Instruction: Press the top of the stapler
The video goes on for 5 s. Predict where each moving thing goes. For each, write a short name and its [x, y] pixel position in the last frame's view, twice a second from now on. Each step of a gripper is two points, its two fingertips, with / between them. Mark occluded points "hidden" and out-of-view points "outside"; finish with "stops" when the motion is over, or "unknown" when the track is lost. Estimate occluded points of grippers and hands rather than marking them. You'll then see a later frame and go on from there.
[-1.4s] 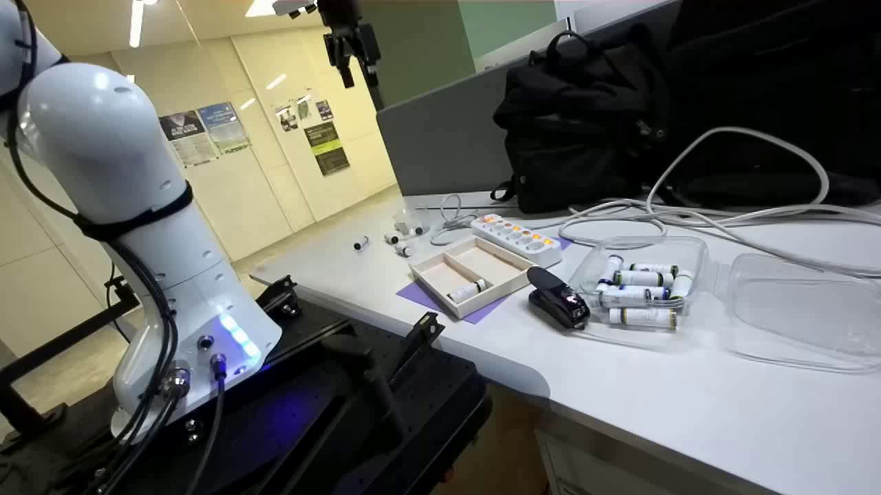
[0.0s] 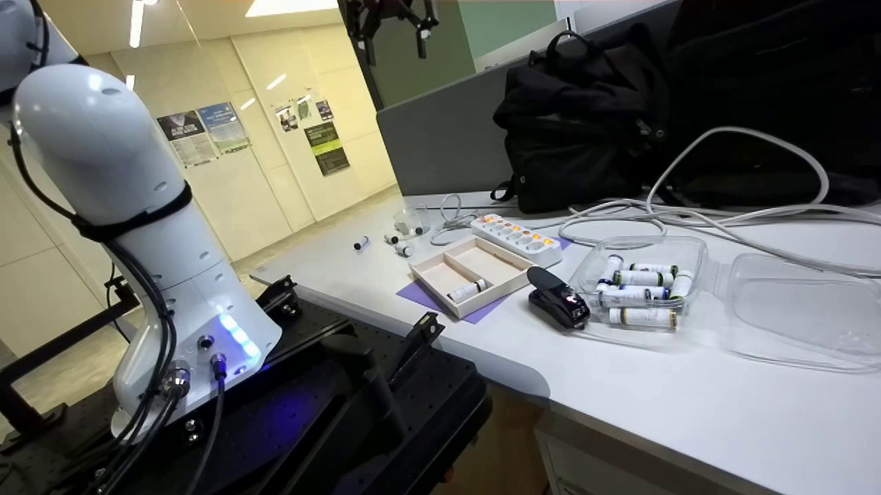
gripper: [423, 57]/[376, 65] [444, 46]/[392, 52] [466, 71]/[413, 83] [501, 132]/[471, 143] [533, 163]/[533, 163] [543, 169]/[542, 169] [540, 177]/[540, 177] [534, 220]/[534, 220] [532, 250]/[532, 250] [534, 271]/[534, 271] [537, 277]/[537, 278]

